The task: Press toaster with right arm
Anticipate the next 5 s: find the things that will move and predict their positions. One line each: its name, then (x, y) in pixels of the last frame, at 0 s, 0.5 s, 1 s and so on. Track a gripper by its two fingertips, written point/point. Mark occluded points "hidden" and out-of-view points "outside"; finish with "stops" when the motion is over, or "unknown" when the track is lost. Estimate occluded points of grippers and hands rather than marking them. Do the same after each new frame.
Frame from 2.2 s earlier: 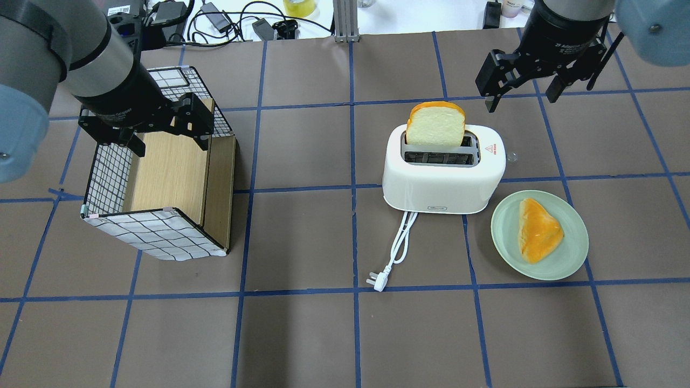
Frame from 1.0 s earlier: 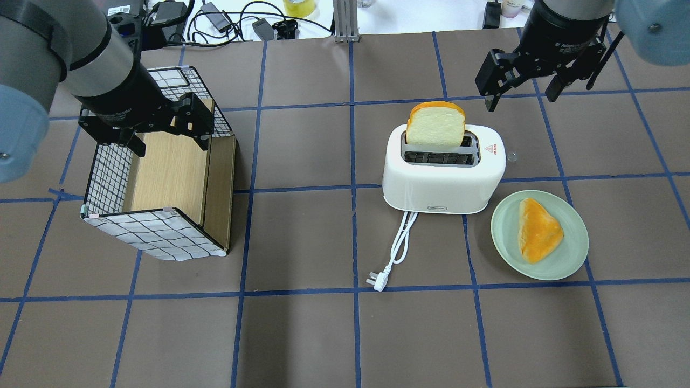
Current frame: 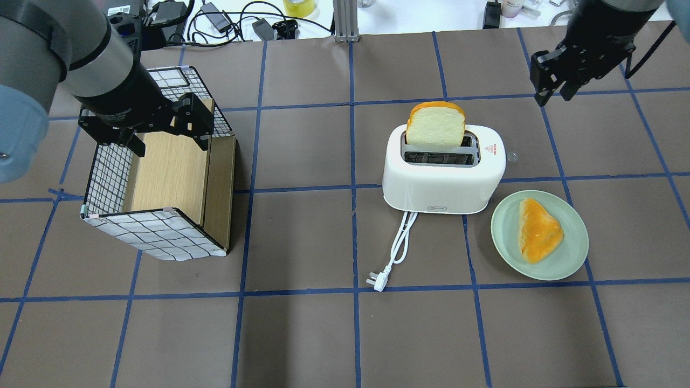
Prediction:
robot's right gripper: (533, 101)/(568, 94) (557, 106)/(557, 106) (526, 107)/(526, 107) (516, 119)/(516, 119) (517, 135)/(518, 135) (529, 140)/(529, 140) (523, 147)/(523, 147) (518, 147)/(518, 147) (513, 152)/(513, 152) (512, 155)/(512, 155) (509, 161)/(510, 161)

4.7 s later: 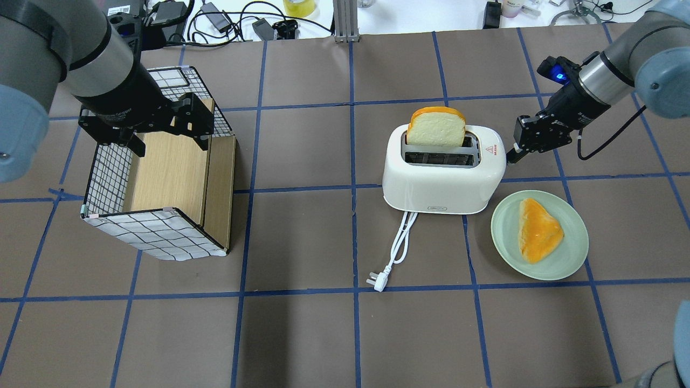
robot's right gripper: (511, 158)/(511, 158) (509, 162)/(509, 162) (506, 168)/(506, 168) (505, 170)/(505, 170) (503, 173)/(503, 173) (507, 169)/(507, 169) (522, 146)/(522, 146) (538, 127)/(543, 128) (552, 99)/(575, 102) (517, 80)/(573, 87) (468, 90)/(525, 95)

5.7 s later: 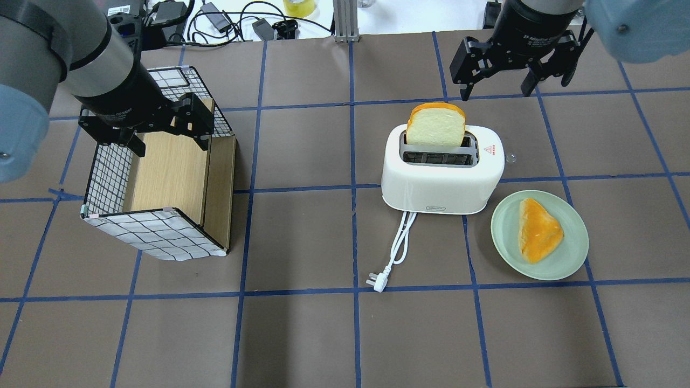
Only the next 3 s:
robot's right gripper: (465, 97)/(521, 93) (480, 95)/(540, 92) (469, 97)/(527, 97) (473, 98)/(531, 97) (481, 96)/(539, 96) (492, 93)/(551, 93) (493, 94)/(552, 94)

